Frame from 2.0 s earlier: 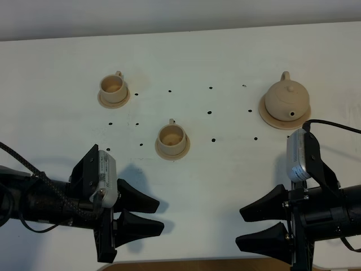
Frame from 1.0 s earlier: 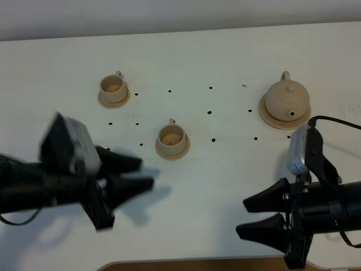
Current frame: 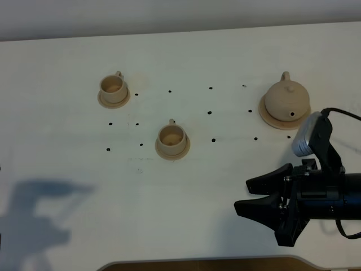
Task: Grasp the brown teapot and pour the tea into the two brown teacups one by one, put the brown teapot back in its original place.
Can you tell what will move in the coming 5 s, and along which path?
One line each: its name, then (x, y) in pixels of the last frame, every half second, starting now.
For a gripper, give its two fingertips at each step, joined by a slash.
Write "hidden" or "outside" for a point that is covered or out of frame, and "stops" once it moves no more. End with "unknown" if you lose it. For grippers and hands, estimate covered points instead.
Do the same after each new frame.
brown teapot: (287, 99) (287, 99) (287, 99) (287, 99) (287, 99) (287, 99) (287, 99) (287, 99) (288, 98) (290, 97) (295, 99)
right gripper: (246, 183)/(235, 205) (245, 178)/(233, 200) (243, 172)/(231, 194) (243, 150)/(230, 166) (245, 106)/(230, 109) (249, 63)/(233, 55) (294, 51)/(269, 56) (305, 59)/(280, 65) (309, 69)/(285, 75) (317, 73)/(293, 77) (333, 79)/(309, 83)

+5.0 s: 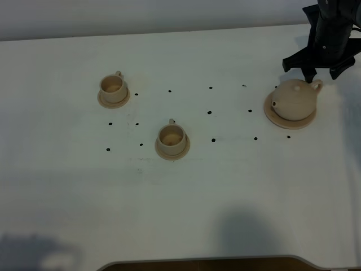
brown teapot: (295, 99) (296, 101) (297, 101) (298, 101) (299, 102) (296, 104) (289, 106) (288, 107) (288, 107) (287, 107) (282, 106)
large round brown saucer: (290, 109) (291, 110) (291, 110) (292, 110) (293, 111) (291, 112) (286, 114) (284, 115) stops
right gripper: (333, 79)/(309, 82) (335, 80)/(311, 85) (338, 84)/(315, 88) (343, 91)/(318, 90) (348, 99)/(323, 98) (348, 108)/(322, 108) (342, 112)/(316, 111) (348, 111)/(322, 113) (351, 129)/(325, 132) (343, 132)/(317, 135) (332, 131)/(306, 133)

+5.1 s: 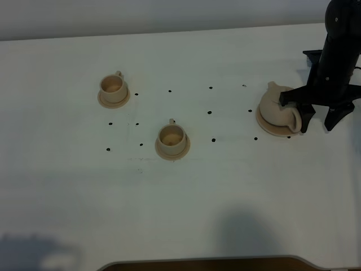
brown teapot: (281, 106) (282, 109) (283, 109) (283, 109) (283, 109) (283, 109) (283, 109) (283, 109) (283, 108) (281, 108) (274, 102)
right gripper: (329, 130)/(303, 133) (333, 131)/(307, 134) (331, 125)/(306, 128) (326, 123)/(301, 128) (320, 121)/(296, 128) (316, 121)/(294, 128) (312, 122)/(294, 129) (309, 124)/(295, 130) (306, 126)/(297, 130) (303, 125)/(295, 129) (298, 119)/(290, 123)

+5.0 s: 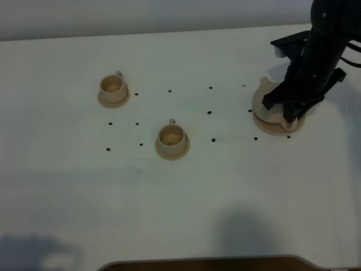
brown teapot: (274, 102) (233, 93) (192, 83) (157, 75) (146, 75) (142, 73) (141, 69) (140, 66) stops
right gripper: (298, 119)/(290, 123) (258, 108)/(250, 112) (217, 98)/(209, 102) (181, 90)/(175, 93) (171, 87)/(164, 89) (165, 77)/(160, 80) (164, 67)/(160, 70) (165, 61)/(160, 64) (164, 59)/(159, 62) (163, 57)/(159, 60) (163, 55)/(159, 58)

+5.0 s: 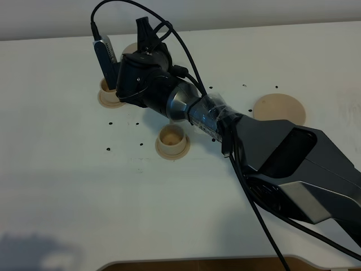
brown teapot: (139, 64) (136, 59) (136, 58) (135, 56) (135, 54) (133, 52) (133, 52) (132, 52) (133, 52) (136, 61) (140, 81)
right gripper: (163, 55)/(159, 58) (159, 47)/(154, 48) (157, 44)/(152, 45) (155, 39)/(149, 39) (154, 36)/(148, 36) (152, 35)/(146, 33) (151, 34)/(145, 32) (150, 34)/(144, 32) (156, 37)/(150, 37) (161, 53)/(156, 54) (166, 83)/(160, 85)

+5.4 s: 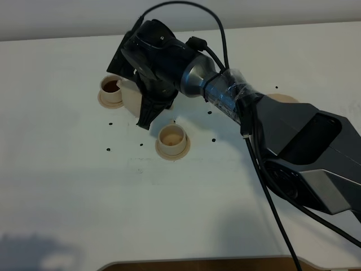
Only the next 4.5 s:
brown teapot: (143, 97) (151, 71) (192, 88) (209, 105) (215, 117) (205, 117) (204, 109) (200, 111) (197, 110) (195, 108)
right gripper: (170, 107)/(164, 110) (183, 85)/(175, 88) (225, 105)/(218, 109) (240, 113)/(234, 117) (244, 112)/(239, 116) (234, 109)/(229, 112) (234, 100)/(228, 103) (227, 99)/(222, 100) (223, 96)/(217, 96) (219, 92)/(213, 91)

